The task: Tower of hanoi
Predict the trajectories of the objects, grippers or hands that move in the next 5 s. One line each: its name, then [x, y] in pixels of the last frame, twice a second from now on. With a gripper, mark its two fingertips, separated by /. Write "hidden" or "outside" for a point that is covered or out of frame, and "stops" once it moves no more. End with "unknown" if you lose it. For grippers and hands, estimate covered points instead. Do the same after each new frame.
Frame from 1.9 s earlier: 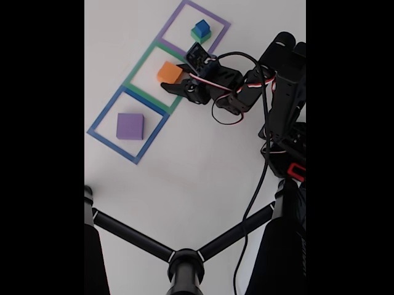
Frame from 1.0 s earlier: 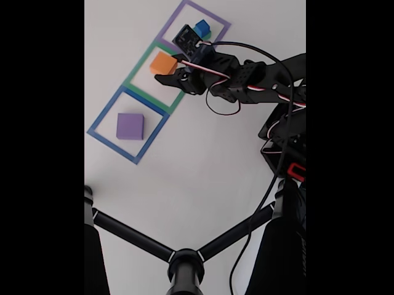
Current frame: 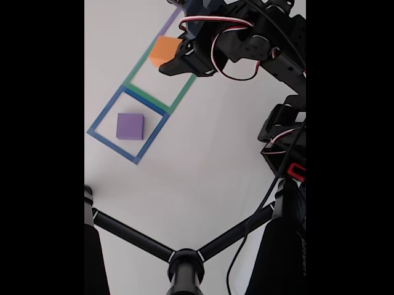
orange cube: [165, 52] [153, 81] [141, 106] [129, 118] [125, 122] [126, 124] stops
black robot gripper: [159, 70]/[175, 44] [150, 100]/[161, 68] [139, 122]/[147, 92] [126, 132]/[132, 105] [121, 135]/[126, 110] [122, 137]/[127, 112] [122, 138]/[127, 113] [122, 146]/[127, 113] [119, 118]/[129, 88] [167, 63]/[173, 52] [219, 31]/[227, 23]

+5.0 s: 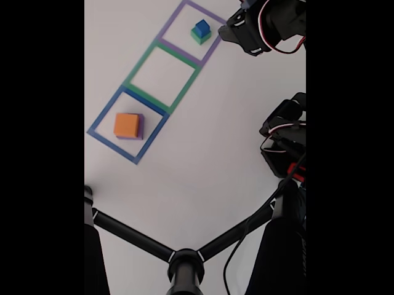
small blue cube: [203, 28] [203, 28] [203, 28] [203, 28] [203, 28] [204, 27] [204, 26] [202, 22] [201, 15] [198, 20] [182, 40]
black robot gripper: [219, 31]/[227, 23] [219, 29]/[235, 15] [193, 39]/[217, 26] [190, 34]/[217, 20] [191, 31]/[215, 19] [195, 31]/[213, 21] [198, 30]/[210, 23] [196, 26]/[208, 19] [195, 21]/[207, 13] [193, 28]/[203, 18] [177, 48]/[187, 37]

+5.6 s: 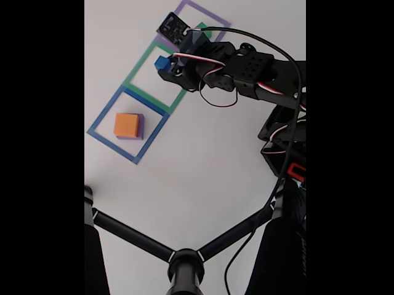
small blue cube: [163, 64] [165, 67] [169, 73] [171, 76] stops
black robot gripper: [158, 71]/[169, 59] [161, 73]/[171, 62] [165, 79]/[174, 68] [163, 87]/[175, 70] [169, 72]/[182, 55] [183, 39]/[193, 29] [233, 12]/[243, 2] [223, 15]/[244, 1] [204, 26]/[227, 12] [194, 33]/[219, 21] [189, 36]/[216, 21]

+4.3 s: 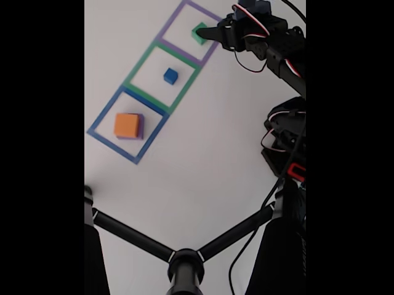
green cube: [201, 34] [201, 34] [201, 34] [202, 34] [201, 33] [199, 30] [199, 27] [197, 41] [175, 71] [139, 99] [127, 115]
black robot gripper: [196, 32]/[220, 21] [190, 36]/[218, 20] [187, 36]/[213, 21] [187, 35]/[208, 23] [189, 34]/[206, 24] [188, 32]/[204, 22] [188, 30]/[203, 18] [186, 49]/[201, 31] [167, 84]/[178, 59] [132, 112]/[138, 86] [120, 125]/[125, 104]

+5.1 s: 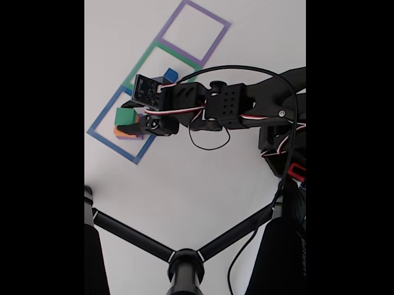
black robot gripper: [118, 128]/[122, 107] [112, 128]/[116, 108] [116, 130]/[120, 109] [116, 140]/[120, 110] [110, 134]/[116, 101] [148, 72]/[155, 57] [189, 46]/[198, 35] [185, 51]/[201, 36] [173, 64]/[192, 44] [165, 77]/[185, 51] [164, 84]/[183, 57]

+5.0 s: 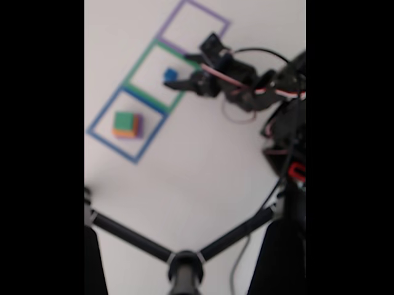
small blue cube: [171, 76] [171, 76] [171, 76] [169, 77] [163, 68] [161, 60] [158, 68] [136, 88] [122, 101] [118, 109] [118, 115]
black robot gripper: [164, 84]/[183, 57] [159, 89]/[176, 65] [158, 85]/[171, 68] [162, 81]/[171, 69] [155, 74]/[165, 61] [153, 68]/[164, 52] [151, 80]/[161, 58] [129, 99]/[136, 78] [116, 111]/[120, 92] [111, 118]/[115, 100] [111, 123]/[114, 107]

